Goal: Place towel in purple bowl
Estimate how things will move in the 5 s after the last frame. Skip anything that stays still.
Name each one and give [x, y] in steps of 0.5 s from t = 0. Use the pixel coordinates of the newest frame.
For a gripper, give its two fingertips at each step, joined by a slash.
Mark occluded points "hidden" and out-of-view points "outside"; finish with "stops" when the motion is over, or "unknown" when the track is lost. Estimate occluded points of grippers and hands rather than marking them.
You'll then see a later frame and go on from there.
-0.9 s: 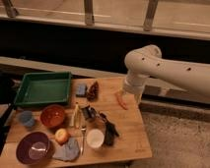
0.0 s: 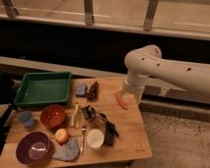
robot's right gripper: [121, 97]/[141, 104] [121, 97]/[141, 104] [121, 97]/[141, 104] [120, 98]/[140, 104] [101, 107]/[121, 109] [87, 115]/[107, 113] [84, 119]/[103, 115] [78, 120]/[97, 114] [70, 127]/[88, 118] [66, 138]/[84, 127] [66, 138]/[84, 127]

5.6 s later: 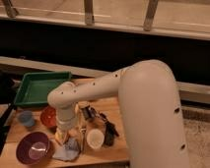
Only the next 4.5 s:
gray-blue towel: [68, 151] [68, 151] [70, 150] [72, 147] [73, 142] [68, 136] [51, 132] [34, 138] [29, 148] [35, 144]
robot's right gripper: [63, 144]/[81, 133] [62, 149]/[79, 138] [64, 151]/[78, 143] [71, 146]/[73, 145] [74, 141]/[75, 140] [72, 130]/[74, 130] [55, 124]/[57, 123] [30, 135]/[31, 133] [19, 150]/[30, 137] [26, 144]/[44, 125]

